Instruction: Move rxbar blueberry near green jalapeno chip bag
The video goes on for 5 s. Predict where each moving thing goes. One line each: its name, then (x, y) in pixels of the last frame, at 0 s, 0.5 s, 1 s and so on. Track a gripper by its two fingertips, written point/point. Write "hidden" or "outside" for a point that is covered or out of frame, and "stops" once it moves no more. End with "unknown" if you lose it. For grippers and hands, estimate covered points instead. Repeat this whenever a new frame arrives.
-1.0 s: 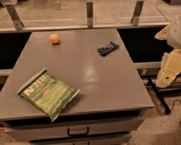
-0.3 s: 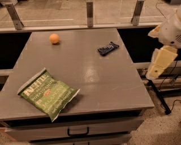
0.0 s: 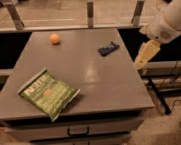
dark blue rxbar snack bar: (108, 49) (108, 49) (108, 49) (108, 48) (107, 47) (106, 45) (106, 36) (103, 40) (97, 50) (91, 61) (86, 72)
robot gripper with yellow fingers: (136, 67)/(140, 31) (119, 57)/(130, 30) (109, 53)/(123, 33) (104, 52)/(117, 36) (103, 51)/(113, 37) (102, 49)/(110, 38) (104, 41)/(109, 28) (101, 45)/(105, 32) (96, 56)/(98, 42) (91, 67)/(90, 52) (87, 78)/(84, 62)

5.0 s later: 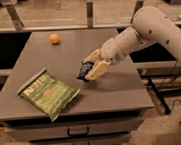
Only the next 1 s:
dark blue rxbar snack bar: (86, 72) (84, 78) (83, 81)
robot gripper with yellow fingers: (87, 78)/(84, 62) (85, 84)/(80, 68) (85, 88)/(80, 72)

